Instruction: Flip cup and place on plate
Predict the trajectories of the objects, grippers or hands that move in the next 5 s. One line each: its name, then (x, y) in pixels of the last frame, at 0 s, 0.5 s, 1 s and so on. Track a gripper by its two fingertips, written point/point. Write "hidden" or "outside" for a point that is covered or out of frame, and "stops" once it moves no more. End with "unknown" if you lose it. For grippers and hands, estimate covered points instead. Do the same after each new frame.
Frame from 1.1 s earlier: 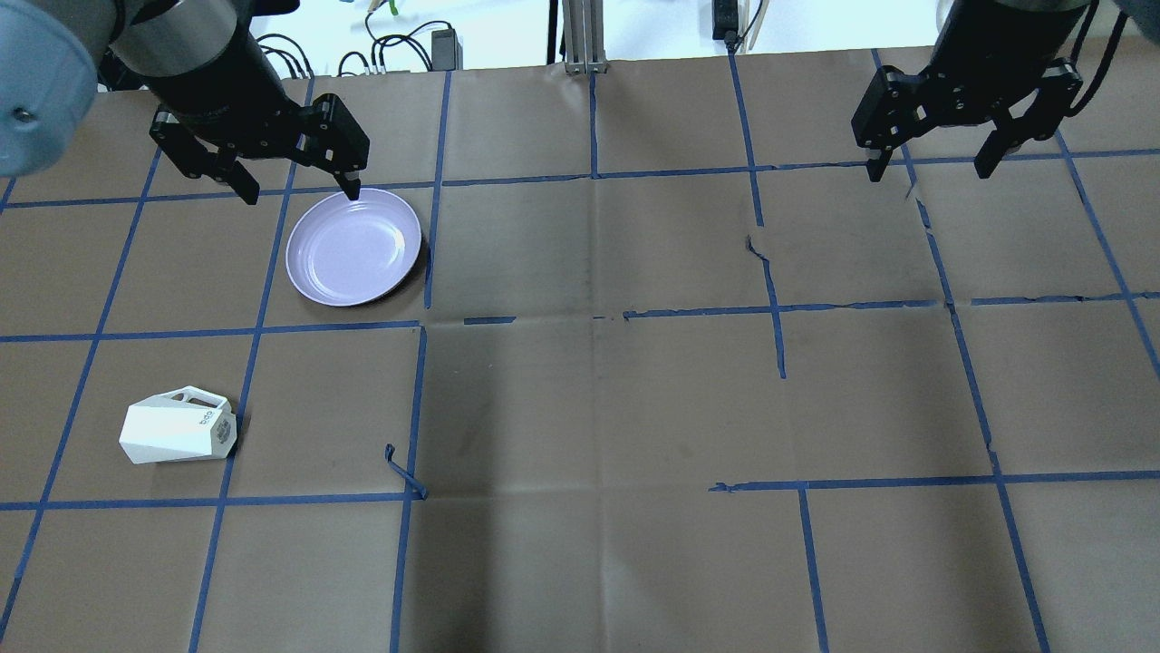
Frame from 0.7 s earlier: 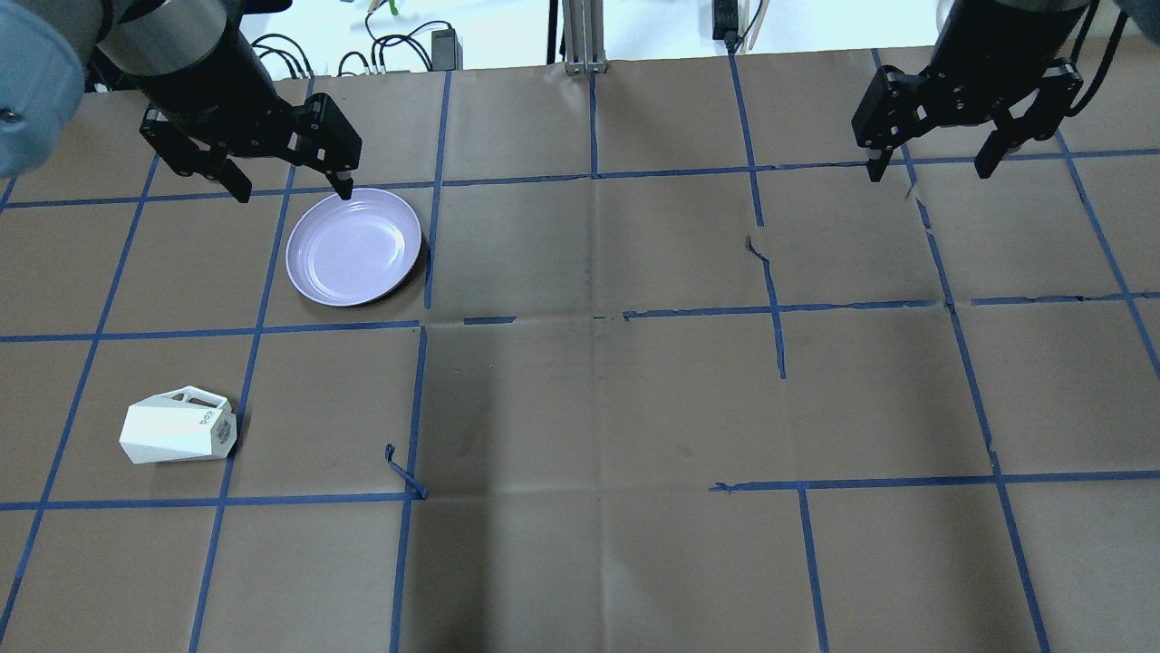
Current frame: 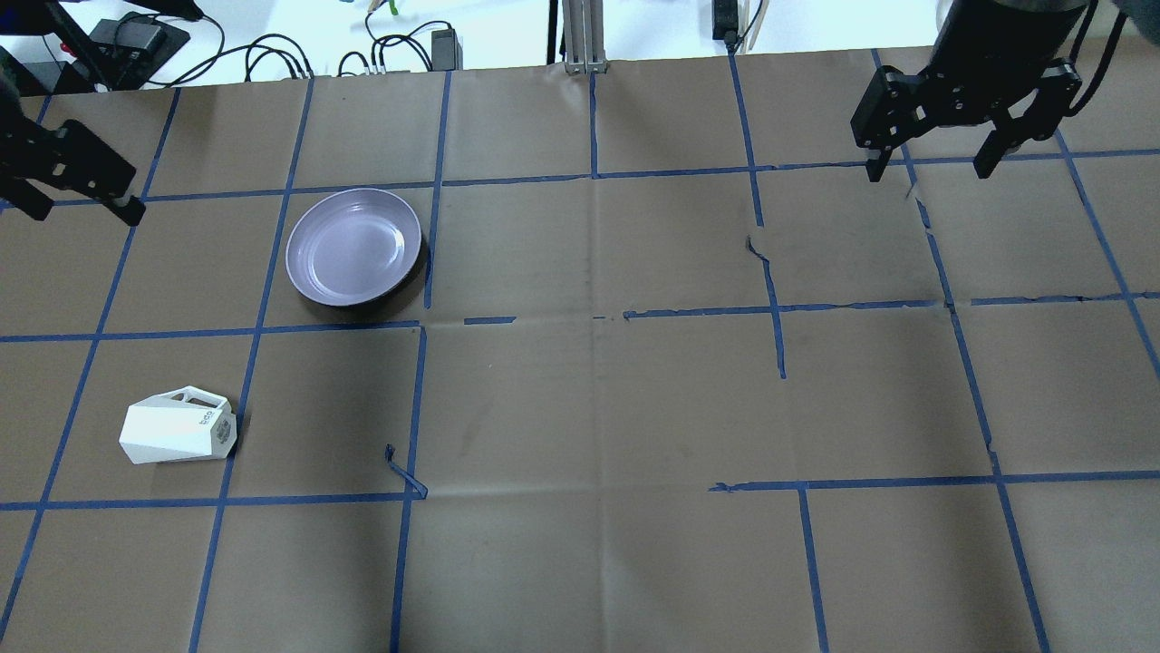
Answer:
white faceted cup: (178, 426) (178, 426) (178, 426) (178, 426) (178, 426) (168, 408) (153, 382) (178, 343) (236, 291) (294, 240) (323, 230)
robot's left gripper: (49, 214)/(135, 220) outside/(0, 277) outside/(6, 328) (66, 388)/(77, 390) (133, 422)/(128, 420) (153, 428)/(149, 427) (133, 399)/(133, 399) (140, 310)/(141, 309) (235, 229)/(237, 230) (318, 213)/(320, 214) (341, 229)/(343, 230)

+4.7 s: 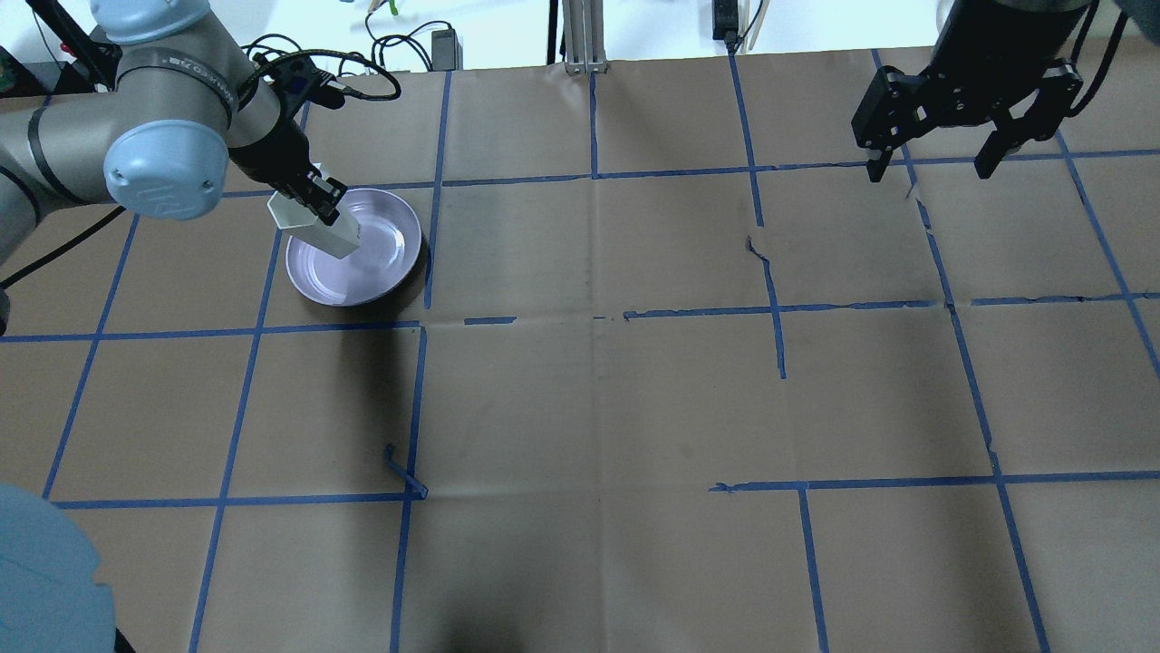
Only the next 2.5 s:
white faceted cup: (314, 223) (327, 234) (341, 245) stops
robot's left gripper: (330, 217)/(332, 218) (347, 237)/(350, 238) (358, 245)/(371, 252) (329, 214)/(380, 230) (306, 192)/(383, 202) (284, 189)/(372, 197)

